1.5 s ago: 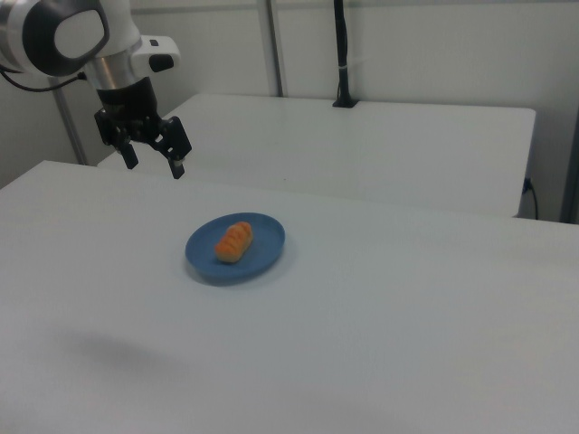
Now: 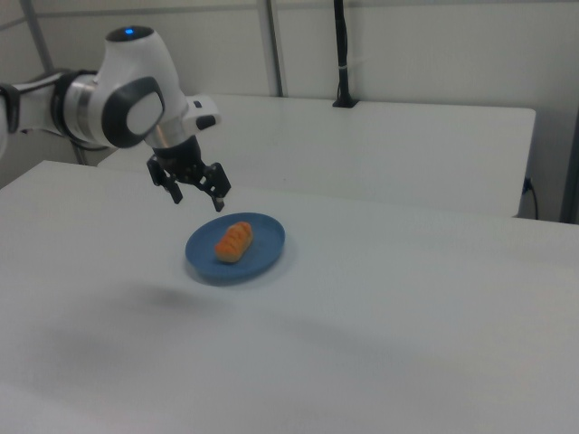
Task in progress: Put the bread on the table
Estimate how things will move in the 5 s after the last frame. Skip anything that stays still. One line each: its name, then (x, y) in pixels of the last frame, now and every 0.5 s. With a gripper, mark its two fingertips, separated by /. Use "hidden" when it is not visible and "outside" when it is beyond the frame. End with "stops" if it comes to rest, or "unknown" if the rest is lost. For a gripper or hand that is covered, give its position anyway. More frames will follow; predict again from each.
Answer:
golden bread roll: (234, 242) (234, 242) (233, 243) (233, 243) (232, 243) (230, 222) (229, 200) (192, 224) (171, 259) (166, 303) (170, 328)
gripper: (219, 209)/(181, 201) (248, 228)/(213, 222) (253, 236)/(220, 228) (247, 239)/(214, 234) (245, 239)/(224, 237) (245, 225)/(234, 224) (241, 197)/(229, 196) (203, 214)/(189, 214) (179, 262)/(163, 261) (174, 310)/(158, 308) (183, 327)/(168, 326)

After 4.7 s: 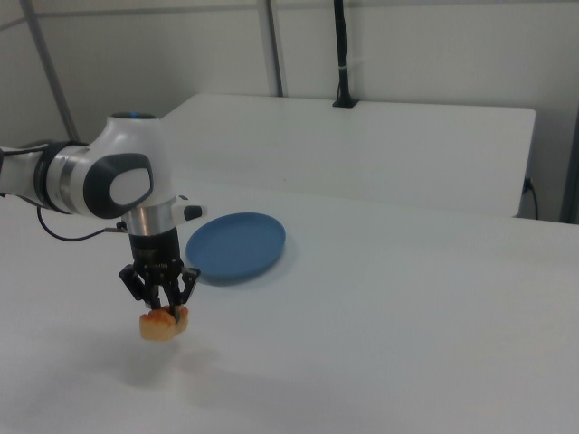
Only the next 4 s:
golden bread roll: (164, 323) (175, 333) (175, 339) stops
gripper: (177, 321)/(161, 320) (188, 330)/(173, 329) (196, 330)/(164, 327) (196, 315)/(154, 308) (180, 244)/(141, 233) (154, 196)/(115, 183) (153, 183)/(113, 170) (172, 170)/(129, 161) (173, 170)/(130, 161)

